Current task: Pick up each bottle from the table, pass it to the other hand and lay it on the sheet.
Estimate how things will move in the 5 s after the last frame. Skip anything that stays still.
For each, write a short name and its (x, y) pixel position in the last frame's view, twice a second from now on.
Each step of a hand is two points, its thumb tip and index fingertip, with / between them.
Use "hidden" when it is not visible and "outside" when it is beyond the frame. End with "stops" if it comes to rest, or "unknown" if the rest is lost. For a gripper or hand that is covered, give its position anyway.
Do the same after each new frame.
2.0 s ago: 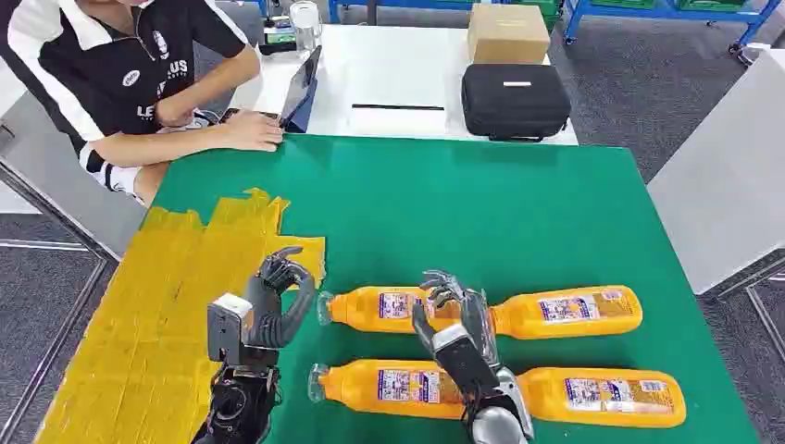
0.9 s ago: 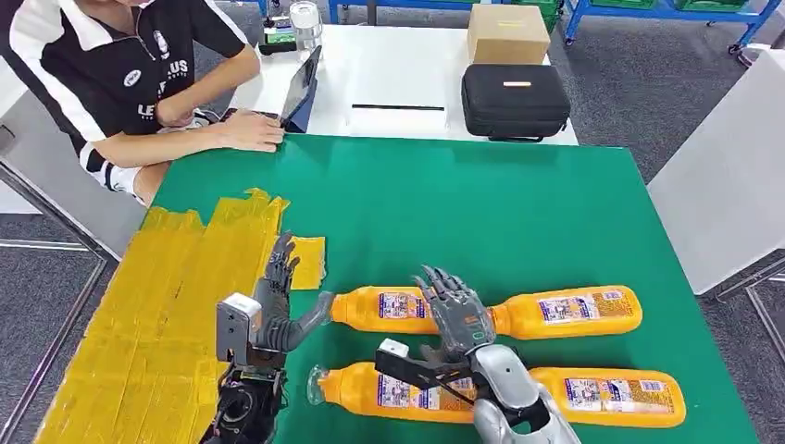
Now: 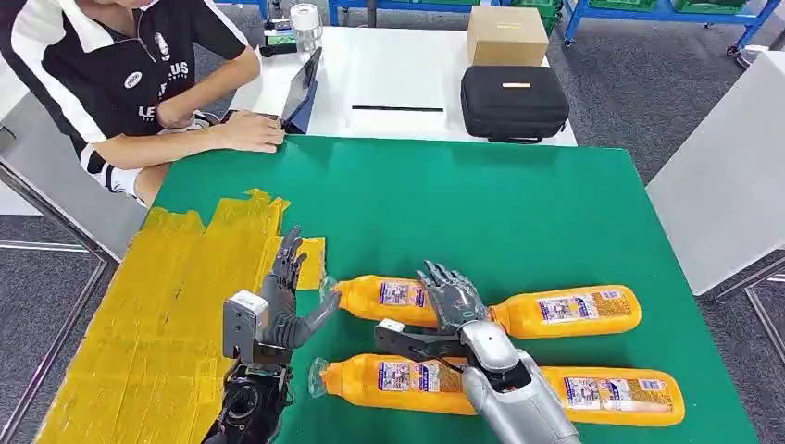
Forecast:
orange detergent bottle: (404, 302) (406, 271) (429, 247) (452, 223) (424, 239) (385, 265) (345, 291) (345, 291) (328, 285) (321, 282) (275, 267)
left robot hand: (336, 292)/(298, 227) (339, 289)/(300, 224) (355, 296)/(323, 223) (372, 303)/(346, 222) (374, 302)/(350, 223) (372, 300)/(348, 224) (370, 298)/(347, 226) (368, 300)/(359, 248) (350, 285)/(337, 239) (343, 281)/(332, 235) (296, 278)/(300, 226)
right robot hand: (417, 330)/(417, 270) (420, 309)/(432, 256) (423, 292)/(454, 247) (427, 275)/(476, 237) (408, 289)/(448, 246) (382, 311)/(407, 260) (357, 334)/(365, 274) (351, 336)/(368, 277) (348, 335)/(384, 247) (352, 332)/(390, 240) (392, 312)/(443, 230)
human hand on the left: (272, 120)/(285, 131) (272, 120)/(285, 131) (272, 120)/(285, 131) (272, 120)/(285, 131) (272, 120)/(285, 131) (272, 120)/(285, 131) (272, 120)/(285, 131) (245, 113)/(266, 121) (228, 110)/(245, 120) (229, 112)/(249, 123) (226, 110)/(240, 121)

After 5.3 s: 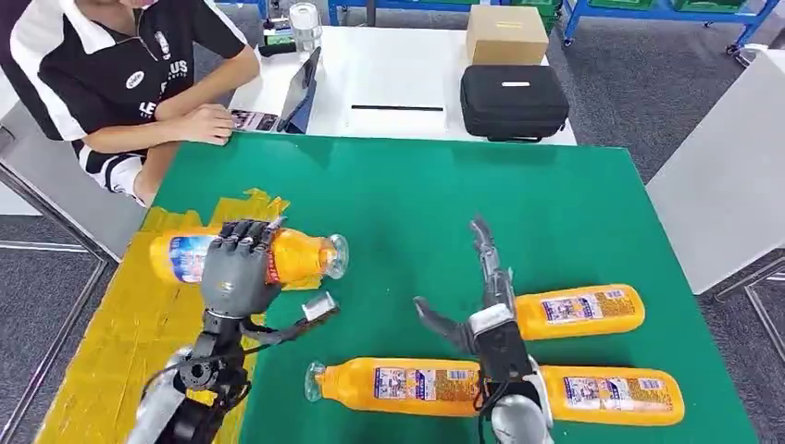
orange detergent bottle: (247, 258) (260, 287) (273, 281) (302, 289) (312, 295) (312, 296) (312, 296) (305, 240) (292, 149) (289, 136) (289, 137)
orange detergent bottle: (567, 313) (567, 313) (567, 313) (567, 313) (567, 313) (567, 313) (567, 313) (566, 312) (560, 311) (547, 297) (537, 261)
left robot hand: (267, 276)/(281, 220) (282, 303)/(302, 258) (289, 306)/(301, 257) (304, 303)/(288, 240) (295, 287)/(245, 219) (291, 280)/(231, 209) (298, 278)/(242, 207) (306, 278)/(252, 206) (310, 278)/(258, 205) (316, 279)/(267, 205) (331, 285)/(287, 205)
right robot hand: (416, 299)/(475, 223) (453, 287)/(518, 216) (467, 288)/(533, 219) (482, 304)/(514, 229) (521, 324)/(524, 249) (572, 330)/(568, 254) (604, 341)/(602, 271) (618, 344)/(620, 282) (598, 335)/(599, 279) (571, 318)/(573, 264) (546, 293)/(563, 245)
human hand on the left: (223, 109)/(234, 120) (226, 109)/(240, 118) (223, 108)/(234, 119) (222, 108)/(234, 118) (223, 108)/(235, 118) (212, 113)/(222, 120) (239, 209)/(229, 232) (248, 214)/(248, 250) (253, 147)/(281, 181) (268, 156)/(289, 177) (250, 137)/(268, 154)

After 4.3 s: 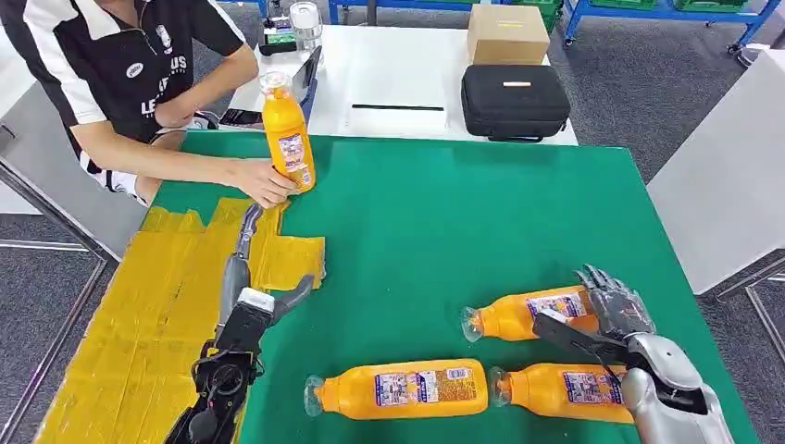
orange detergent bottle: (551, 312) (541, 276) (531, 240) (521, 204) (415, 220) (348, 253) (330, 263) (319, 258) (272, 239) (208, 230) (223, 260)
left robot hand: (310, 277)/(259, 205) (325, 283)/(279, 205) (340, 288)/(300, 206) (355, 293)/(320, 206) (377, 290)/(350, 197) (375, 293)/(346, 199) (365, 291)/(342, 212) (355, 278)/(334, 233) (290, 272)/(275, 209) (237, 249)/(225, 191) (247, 272)/(248, 215)
right robot hand: (581, 327)/(577, 272) (556, 303)/(567, 253) (531, 278)/(558, 233) (505, 254)/(548, 213) (413, 269)/(442, 217) (370, 302)/(373, 240) (365, 319)/(355, 249) (367, 329)/(346, 245) (386, 308)/(397, 223) (397, 339)/(394, 256) (413, 357)/(398, 279)
human hand on the left: (275, 163)/(297, 186) (257, 144)/(276, 163) (239, 126)/(256, 140) (221, 107)/(235, 117) (223, 106)/(239, 112) (224, 108)/(241, 117) (224, 108)/(241, 117) (224, 107)/(244, 113) (224, 107)/(244, 113) (228, 108)/(249, 116) (230, 108)/(253, 116)

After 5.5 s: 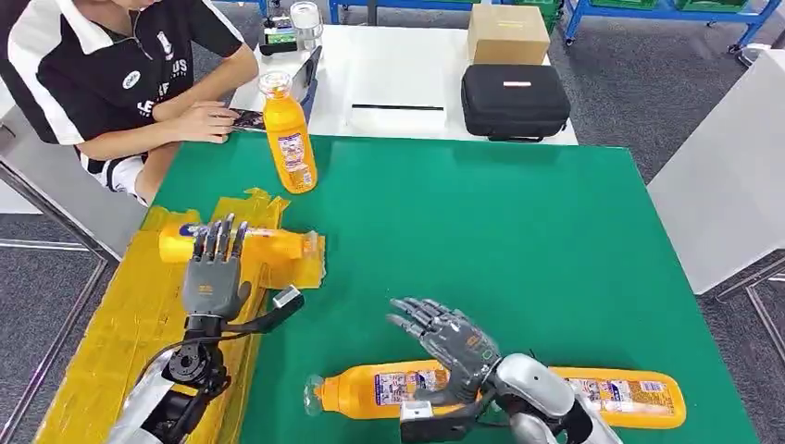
orange detergent bottle: (238, 245) (250, 199) (253, 190) stops
orange detergent bottle: (401, 389) (401, 389) (401, 389) (405, 377) (411, 352) (424, 316) (443, 274) (451, 241) (421, 244) (368, 256) (340, 265)
left robot hand: (249, 283)/(245, 222) (247, 286)/(227, 223) (253, 285)/(227, 222) (255, 287)/(226, 226) (258, 292)/(229, 232) (279, 293)/(252, 226) (311, 291)/(288, 213) (338, 289)/(318, 201) (347, 286)/(328, 193) (346, 284)/(322, 211) (338, 278)/(327, 217)
right robot hand: (415, 394)/(388, 316) (404, 435)/(372, 348) (413, 442)/(389, 370) (420, 420)/(404, 350) (428, 385)/(420, 326) (434, 351)/(441, 301) (440, 316)/(467, 272) (440, 288)/(481, 248) (416, 289)/(450, 243) (377, 303)/(395, 244) (360, 308)/(373, 243)

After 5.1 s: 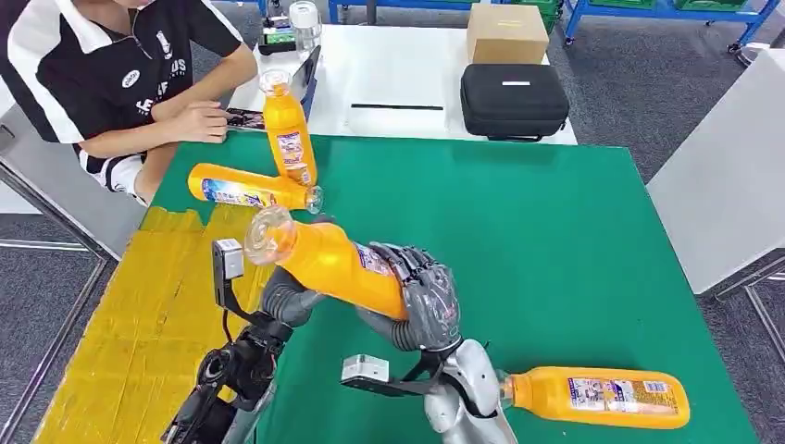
orange detergent bottle: (253, 189) (253, 189) (253, 189) (253, 189) (253, 189) (252, 189) (232, 178) (188, 118) (241, 111) (248, 112) (248, 112)
orange detergent bottle: (336, 266) (349, 254) (384, 244) (404, 239) (384, 251) (358, 273) (338, 317) (337, 335) (338, 337) (345, 332) (354, 325)
left robot hand: (336, 277)/(329, 217) (335, 271)/(325, 218) (337, 267)/(327, 211) (341, 266)/(334, 207) (341, 269)/(334, 205) (340, 274)/(334, 208) (338, 281)/(336, 222) (337, 270)/(337, 219) (337, 265)/(341, 231) (343, 269)/(344, 225) (351, 275)/(348, 217)
right robot hand: (358, 309)/(370, 243) (356, 297)/(379, 245) (371, 285)/(408, 251) (384, 280)/(425, 253) (370, 295)/(406, 262) (352, 319)/(382, 280) (339, 359)/(363, 314) (334, 375)/(360, 329) (334, 378)/(362, 333) (341, 372)/(368, 327) (351, 365)/(375, 318)
human hand on the left: (220, 105)/(232, 115) (220, 105)/(232, 115) (221, 106)/(235, 116) (222, 106)/(237, 116) (213, 104)/(226, 113) (207, 116)/(215, 128) (216, 157)/(217, 189) (204, 120)/(230, 147) (232, 127)/(261, 150) (231, 123)/(255, 141) (223, 117)/(239, 131)
human hand on the right: (174, 119)/(186, 123) (174, 119)/(186, 123) (174, 119)/(186, 123) (174, 119)/(186, 123) (141, 62)/(151, 63) (110, 4)/(118, 2) (120, 2)/(129, 1) (126, 2)/(134, 1) (127, 3)/(135, 1) (126, 7)/(132, 2) (124, 11)/(128, 2)

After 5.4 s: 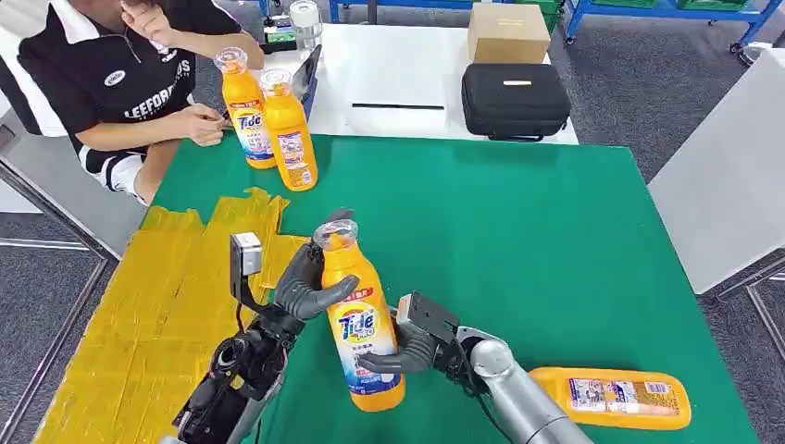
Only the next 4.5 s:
orange detergent bottle: (361, 319) (357, 320) (364, 307) (366, 299) (362, 299) (356, 303) (356, 302) (355, 302) (350, 299) (249, 237)
left robot hand: (357, 280)/(351, 211) (357, 278)/(351, 211) (358, 280)/(342, 223) (360, 282)/(338, 232) (360, 283)/(339, 234) (360, 281)/(349, 232) (356, 272)/(363, 239) (355, 271)/(362, 239) (351, 270)/(358, 238) (279, 226)/(228, 201)
right robot hand: (358, 359)/(381, 312) (356, 359)/(379, 311) (362, 344)/(384, 298) (363, 337)/(386, 292) (358, 338)/(381, 293) (352, 341)/(376, 296) (351, 340)/(375, 296) (352, 340)/(375, 294) (356, 337)/(373, 283) (397, 314)/(399, 232)

